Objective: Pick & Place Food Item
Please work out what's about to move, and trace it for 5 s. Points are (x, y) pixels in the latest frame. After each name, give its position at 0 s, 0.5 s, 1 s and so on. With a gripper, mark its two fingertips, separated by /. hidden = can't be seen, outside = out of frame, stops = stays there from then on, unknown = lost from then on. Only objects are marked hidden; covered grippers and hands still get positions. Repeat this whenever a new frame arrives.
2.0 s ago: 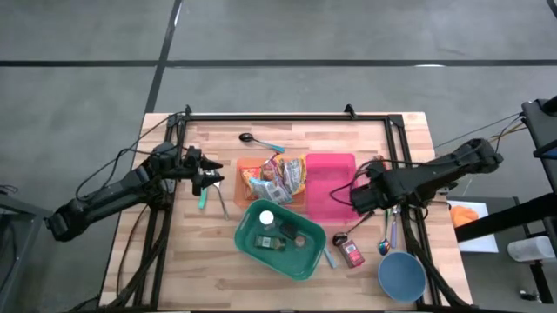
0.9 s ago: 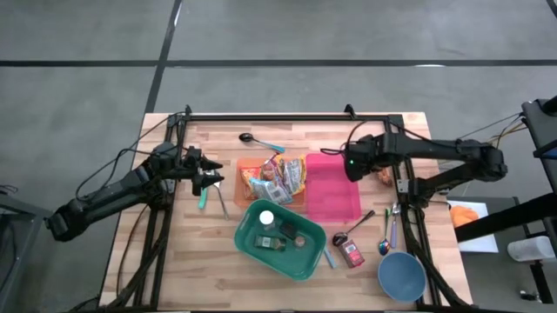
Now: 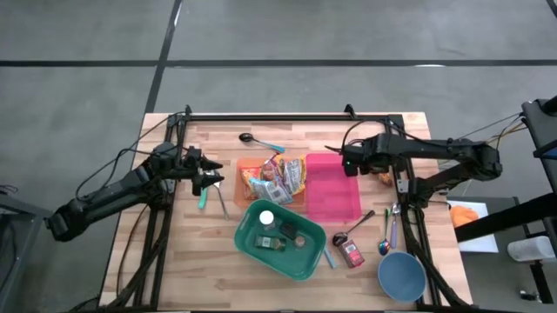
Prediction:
orange-labeled seasoning bottle: (381, 170) (381, 170) (381, 170) (381, 170) (381, 170) (381, 170) (381, 170) (378, 165) (371, 157) (353, 139) (322, 130)
robot's right gripper: (367, 168)/(373, 168) (370, 170)/(383, 169) (374, 173)/(387, 172) (375, 177)/(387, 176) (374, 179)/(386, 177) (377, 178)/(382, 177) (379, 177)/(379, 177) (378, 176)/(378, 176) (373, 167)/(373, 167) (360, 143)/(360, 143) (325, 138)/(325, 138)

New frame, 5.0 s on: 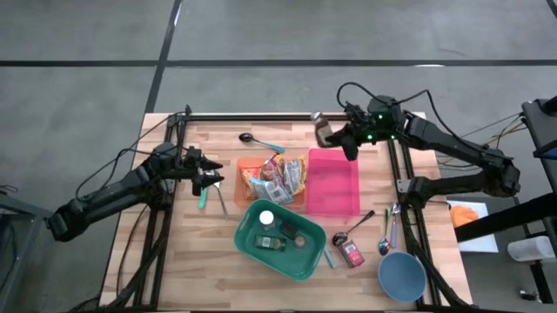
orange-labeled seasoning bottle: (322, 130) (307, 162) (292, 195) (280, 223) (277, 231) (280, 239) (297, 253) (302, 255) stops
robot's right gripper: (325, 138)/(325, 138) (316, 171)/(316, 171) (304, 207)/(304, 207) (292, 226)/(292, 226) (293, 243)/(293, 243) (294, 249)/(294, 249) (292, 250)/(294, 245) (289, 240)/(292, 231) (318, 226)/(325, 217) (340, 238)/(349, 231) (347, 256)/(362, 247)

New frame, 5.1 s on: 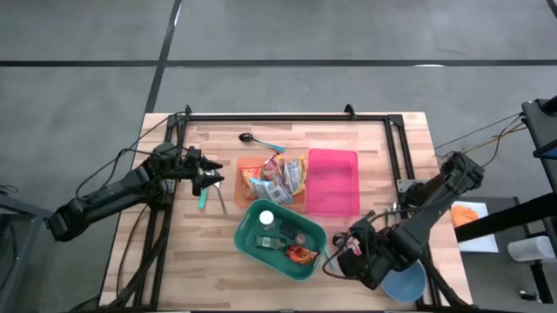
red-capped spice jar: (351, 254) (351, 254) (351, 254) (351, 254) (351, 253) (351, 252) (350, 250) (348, 244) (347, 238) (330, 237) (309, 237)
robot's right gripper: (349, 258)/(363, 249) (352, 267)/(367, 259) (351, 266)/(365, 258) (351, 264)/(363, 255) (349, 266)/(361, 257) (350, 266)/(359, 259) (350, 266)/(359, 260) (350, 267)/(359, 260) (349, 257)/(355, 249) (330, 238)/(333, 229) (311, 244)/(312, 234)

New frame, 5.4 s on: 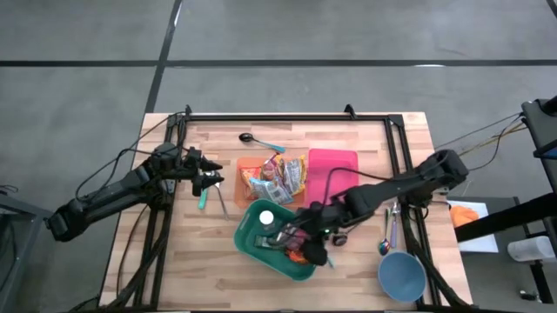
red-capped spice jar: (292, 237) (288, 244) (283, 251) (279, 255) stops
robot's right gripper: (301, 250)/(302, 239) (284, 255)/(286, 244) (279, 260)/(283, 248) (278, 261)/(283, 245) (279, 256)/(282, 238) (276, 234)/(279, 214) (267, 211)/(270, 191) (243, 193)/(244, 172) (248, 194)/(247, 173) (289, 183)/(291, 165) (329, 186)/(337, 174)

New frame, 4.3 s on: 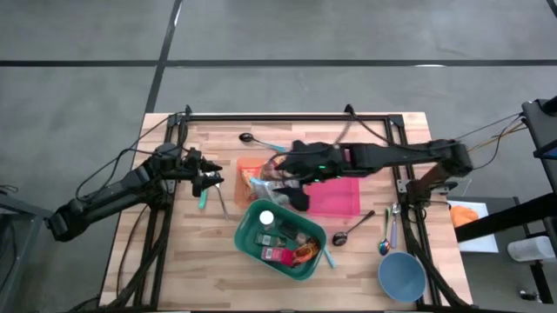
robot's right gripper: (273, 188)/(275, 169) (313, 180)/(318, 166) (345, 192)/(357, 185) (364, 209)/(381, 210) (375, 226)/(394, 227) (369, 230)/(386, 232) (374, 231)/(392, 233) (371, 233)/(389, 234) (375, 234)/(382, 234) (379, 234)/(379, 234) (377, 235)/(377, 235)

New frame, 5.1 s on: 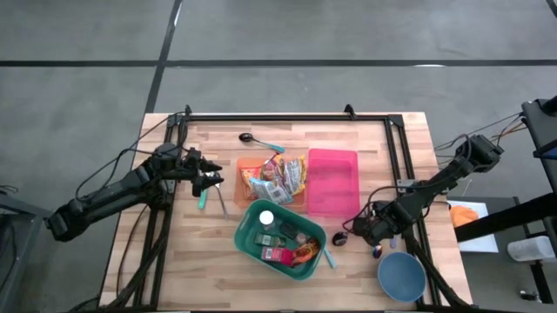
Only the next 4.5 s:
iridescent metal spoon: (379, 237) (373, 223) (361, 194) (351, 179) (346, 183) (343, 187) stops
robot's right gripper: (375, 237)/(375, 237) (372, 223)/(373, 223) (363, 189)/(364, 189) (348, 175)/(348, 175) (344, 185)/(344, 185) (340, 188)/(341, 188) (338, 188)/(342, 188) (337, 187)/(345, 185) (354, 183)/(362, 183) (372, 204)/(381, 205)

